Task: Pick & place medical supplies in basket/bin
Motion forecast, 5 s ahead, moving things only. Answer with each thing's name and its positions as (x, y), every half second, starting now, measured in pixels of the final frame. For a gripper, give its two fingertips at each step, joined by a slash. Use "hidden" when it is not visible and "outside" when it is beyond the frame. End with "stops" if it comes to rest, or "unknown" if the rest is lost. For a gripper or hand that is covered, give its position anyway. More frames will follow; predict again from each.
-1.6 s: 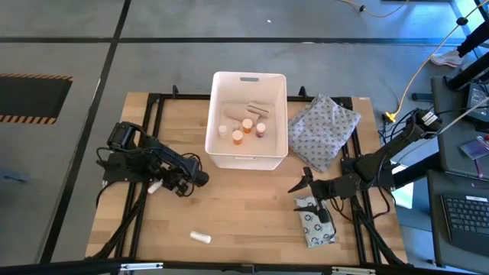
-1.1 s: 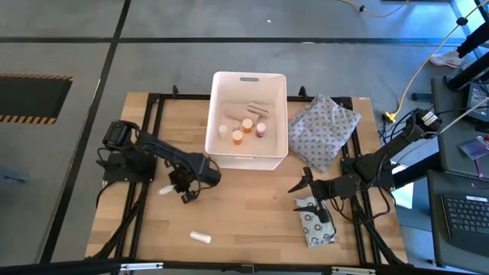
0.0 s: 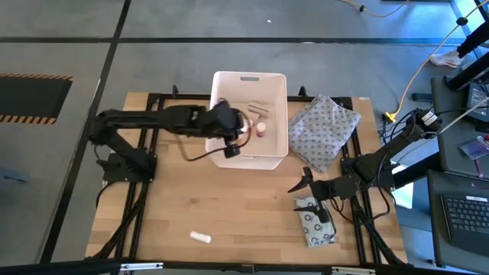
gauze roll in clear wrapper: (244, 126) (248, 133) (252, 139) (257, 146) stops
robot's left gripper: (243, 129)/(243, 131) (242, 145)/(242, 147) (239, 148)/(240, 151) (238, 143)/(239, 146) (236, 136)/(237, 141) (238, 131)/(239, 137) (232, 149)/(231, 156) (214, 185)/(213, 193) (212, 222)/(211, 229) (219, 230)/(218, 238) (213, 232)/(211, 244)

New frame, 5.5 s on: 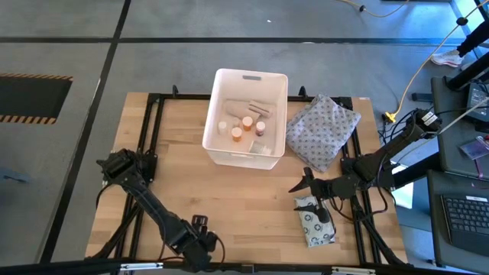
robot's left gripper: (205, 239)/(202, 252) (203, 227)/(202, 240) (200, 232)/(199, 240) (209, 220)/(209, 222) (232, 146)/(233, 149) (236, 120)/(236, 123) (240, 129)/(240, 132) (241, 132)/(239, 139) (246, 115)/(246, 124) (260, 129)/(259, 138) (263, 172)/(260, 181)
robot's right gripper: (294, 210)/(289, 193) (294, 210)/(289, 193) (294, 210)/(289, 193) (293, 211)/(288, 194) (293, 211)/(288, 193) (293, 211)/(288, 193) (293, 211)/(288, 193) (293, 211)/(288, 193) (294, 206)/(290, 191) (303, 188)/(309, 180) (322, 202)/(333, 196)

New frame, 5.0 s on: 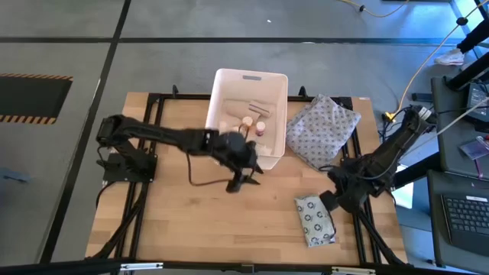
small grey patterned packet: (315, 221) (315, 221) (315, 221) (313, 222) (309, 223) (307, 225) (306, 226) (306, 228) (305, 228) (303, 231) (303, 233)
robot's left gripper: (263, 172)/(260, 181) (259, 185)/(258, 195) (257, 183)/(256, 192) (257, 183)/(256, 192) (257, 183)/(256, 192) (257, 177)/(257, 186) (257, 175)/(257, 184) (258, 177)/(256, 187) (249, 170)/(247, 180) stops
robot's right gripper: (322, 202)/(333, 196) (327, 206)/(339, 201) (324, 207)/(334, 202) (320, 212)/(331, 206) (309, 215)/(315, 211) (309, 218)/(314, 211) (307, 217)/(311, 212) (308, 218)/(310, 215) (306, 217)/(307, 213) (307, 216)/(307, 216) (307, 219)/(307, 219)

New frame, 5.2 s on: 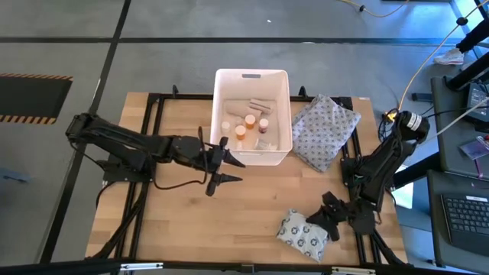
small grey patterned packet: (303, 235) (286, 206) (267, 137) (251, 115) (249, 134) (251, 144) stops
robot's left gripper: (246, 168)/(243, 179) (231, 141)/(232, 152) (214, 134)/(216, 145) (213, 135)/(215, 145) (211, 136)/(213, 146) (211, 136)/(213, 146) (211, 136)/(213, 146) (210, 136)/(212, 146) (193, 131)/(194, 141) (187, 128)/(189, 137) (191, 124)/(194, 131)
robot's right gripper: (306, 221)/(306, 221) (294, 204)/(294, 204) (286, 125)/(286, 125) (255, 109)/(255, 109) (245, 128)/(245, 128) (248, 139)/(248, 139) (249, 143)/(249, 141) (252, 145)/(253, 134) (298, 158)/(295, 145) (307, 165)/(304, 152) (312, 161)/(310, 148)

